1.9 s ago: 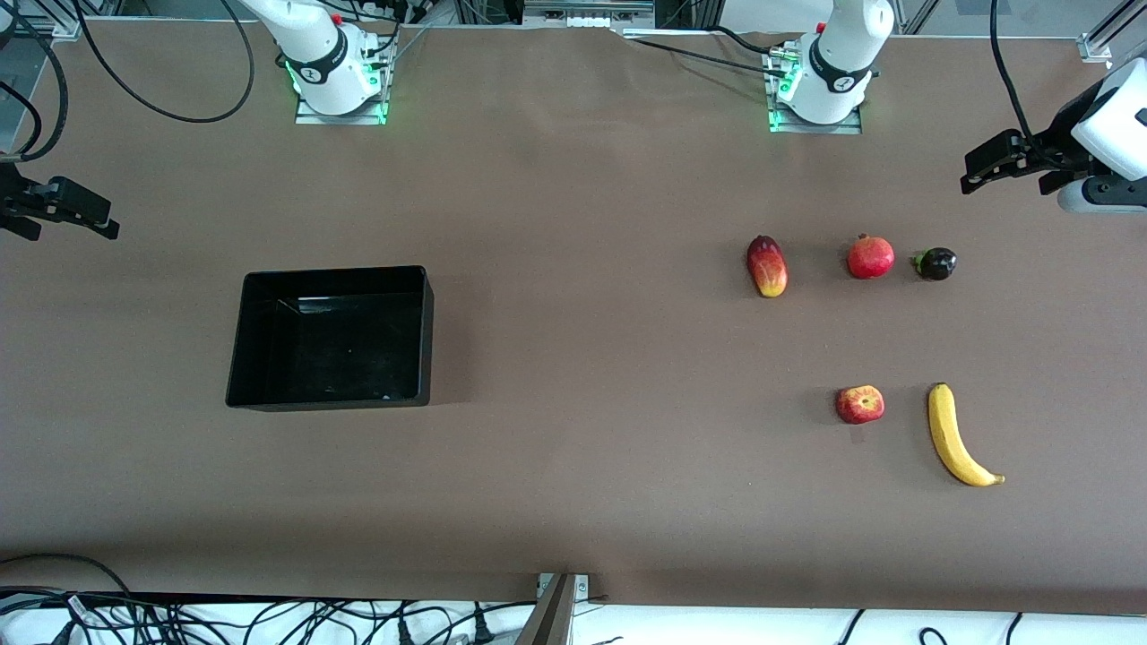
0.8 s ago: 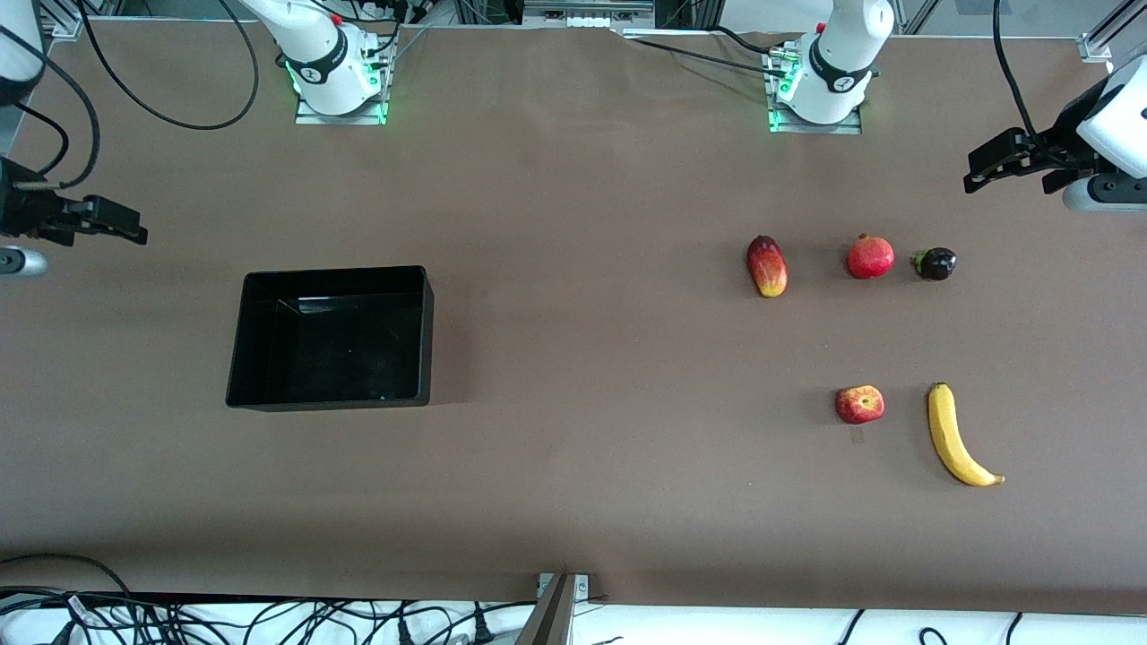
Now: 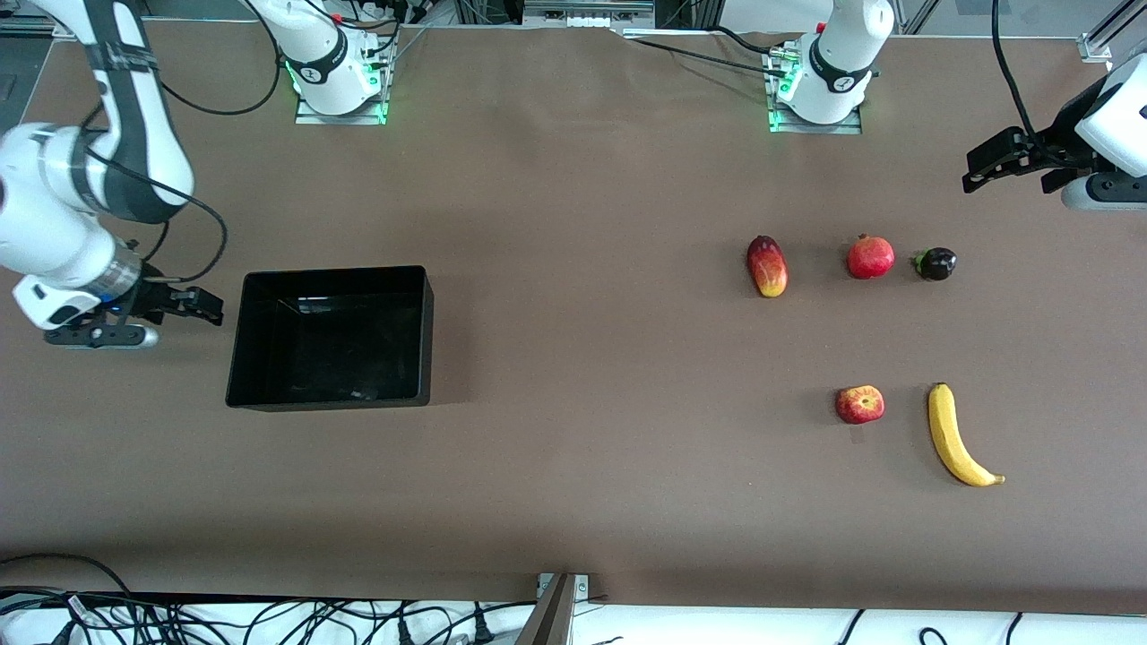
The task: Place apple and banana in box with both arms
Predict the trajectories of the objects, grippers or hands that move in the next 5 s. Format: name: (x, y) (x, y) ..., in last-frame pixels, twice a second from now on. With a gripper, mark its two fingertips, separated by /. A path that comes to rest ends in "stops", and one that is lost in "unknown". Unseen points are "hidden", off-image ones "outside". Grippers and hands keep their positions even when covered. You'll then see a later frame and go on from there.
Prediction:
black box: (330, 337) (330, 337) (325, 342) (343, 350) (442, 337) (544, 324) (595, 331) (646, 339) (667, 342) stops
robot's left gripper: (963, 188)/(1037, 189) (963, 188)/(1037, 189) (964, 188)/(1037, 189) (967, 188)/(1041, 188) (967, 189)/(1040, 190) (967, 191)/(1041, 191) (969, 192)/(1042, 192) (941, 278)/(1008, 277) (892, 398)/(948, 396) (842, 425)/(889, 420) (836, 411)/(867, 406)
robot's right gripper: (164, 320)/(218, 321) (210, 333)/(257, 334) (238, 342)/(249, 342) (253, 361)/(256, 361) (314, 354)/(317, 354) (475, 323)/(477, 323) (546, 341)/(549, 341) (572, 338)/(575, 338) (562, 344)/(589, 345) (413, 335)/(472, 338) (168, 321)/(237, 317)

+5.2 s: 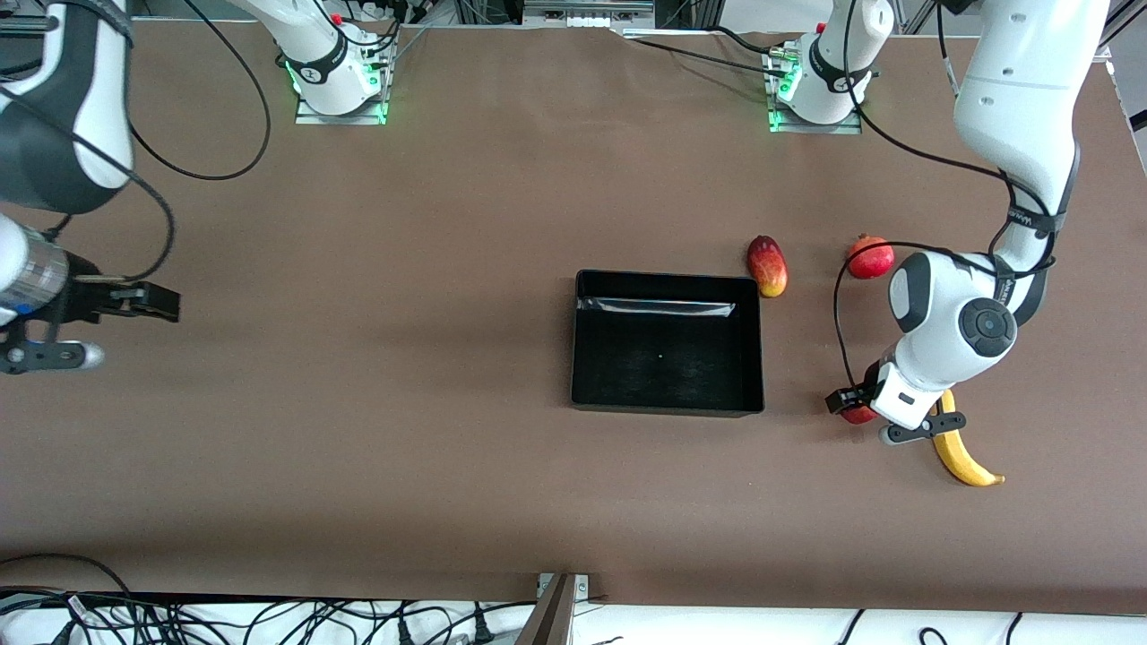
red-yellow apple: (860, 405) hidden hidden hidden hidden (645, 312) stops
robot's left gripper: (835, 412)/(867, 405) (718, 366)/(751, 352) (633, 337)/(664, 328) (623, 324)/(654, 317) (617, 321)/(660, 311) (664, 344)/(711, 324) (813, 380)/(866, 362) (931, 393)/(986, 388) (916, 411)/(968, 408) (928, 421)/(979, 417) (925, 430)/(966, 427)
robot's right gripper: (103, 315)/(175, 314) (34, 263)/(104, 265) (30, 219)/(100, 219) (52, 228)/(121, 227) (54, 231)/(123, 230) stops

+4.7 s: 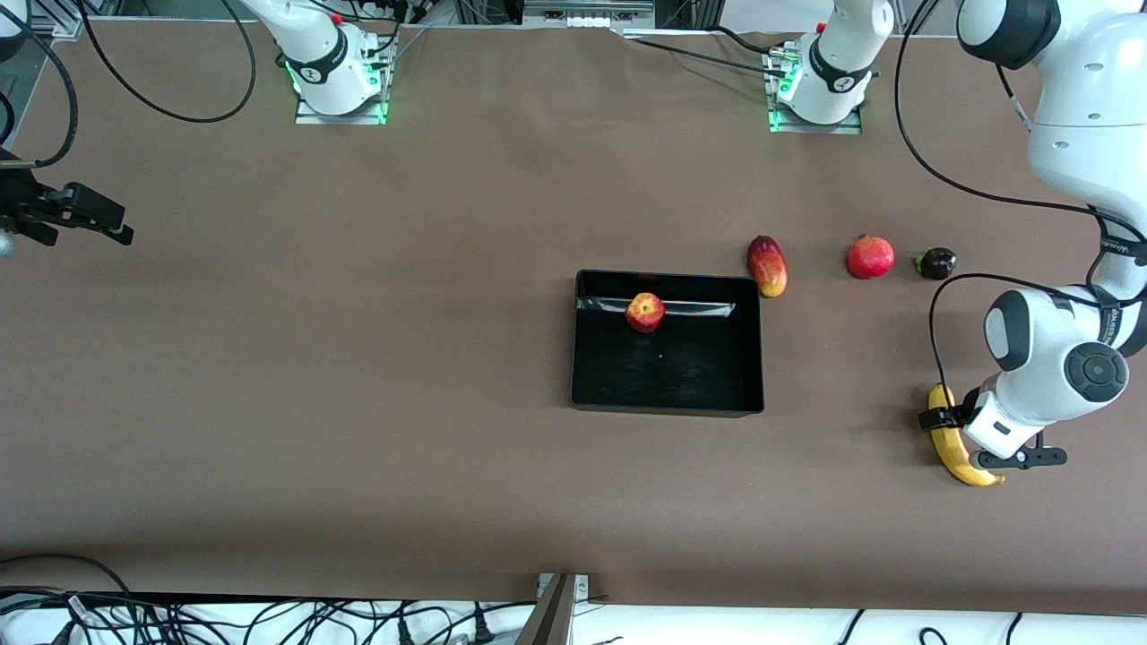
yellow banana: (955, 439) (955, 435) (909, 404) (819, 357) (707, 331) (698, 338) stops
robot's left gripper: (927, 428)/(977, 424) (930, 432)/(957, 429) (927, 407)/(946, 405) (784, 349)/(803, 344) (679, 324)/(697, 318) (674, 331)/(691, 325) (672, 337)/(688, 331) (671, 339)/(687, 334) (671, 341)/(688, 336) (664, 348)/(707, 334) (687, 338)/(735, 319)

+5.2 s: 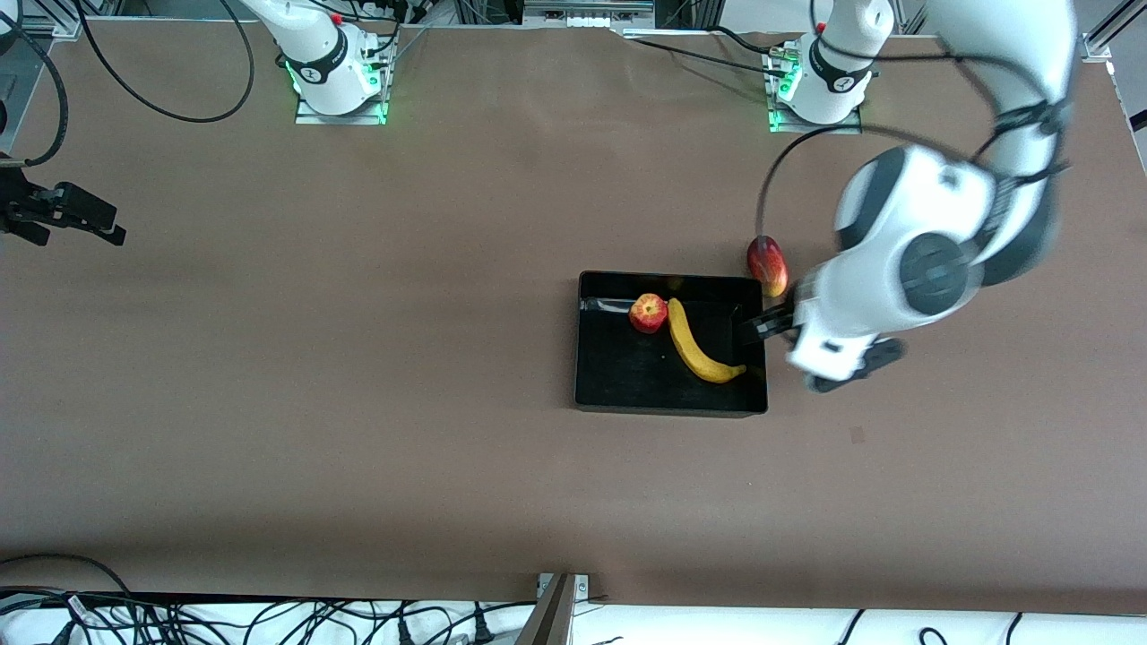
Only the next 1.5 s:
robot's left gripper: (748, 329)/(800, 306) (973, 291)/(1038, 283) (1015, 247)/(1090, 247) unknown

